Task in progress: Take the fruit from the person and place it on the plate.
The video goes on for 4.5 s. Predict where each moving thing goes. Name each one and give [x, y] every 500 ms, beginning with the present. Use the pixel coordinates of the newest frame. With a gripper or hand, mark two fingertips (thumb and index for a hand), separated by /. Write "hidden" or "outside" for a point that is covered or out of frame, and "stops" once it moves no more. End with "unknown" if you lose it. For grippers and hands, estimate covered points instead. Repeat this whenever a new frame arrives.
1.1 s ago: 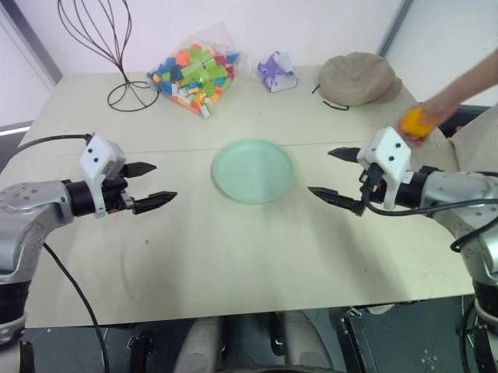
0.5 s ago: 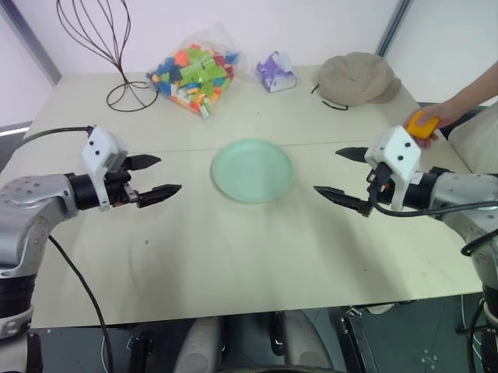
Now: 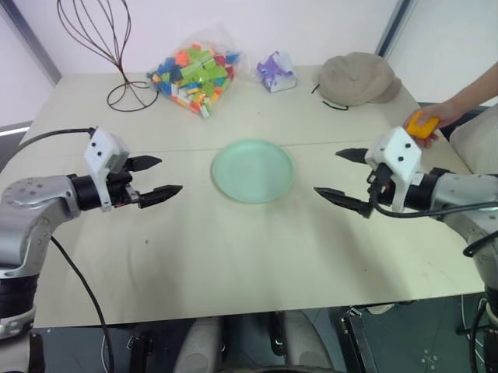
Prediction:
yellow-orange fruit: [422, 125] [402, 117] [271, 108] [271, 110] [268, 107] [266, 105] [267, 108] [267, 112] [259, 160] [260, 175]
right gripper: [335, 154]/[314, 188] [336, 155]/[314, 190] [333, 142]/[307, 173] [284, 118]/[275, 111] [270, 116]/[262, 108] [260, 115]/[250, 107] [263, 118]/[252, 112] [265, 121]/[253, 116] [265, 161]/[249, 169] [264, 172]/[247, 181]
human hand: [417, 124]/[404, 127] [400, 110]/[384, 127] [275, 98]/[248, 123] [278, 102]/[252, 120] [276, 97]/[246, 118] [274, 94]/[242, 115] [272, 92]/[242, 111] [270, 90]/[241, 107] [365, 111]/[364, 116] [388, 122]/[393, 127]

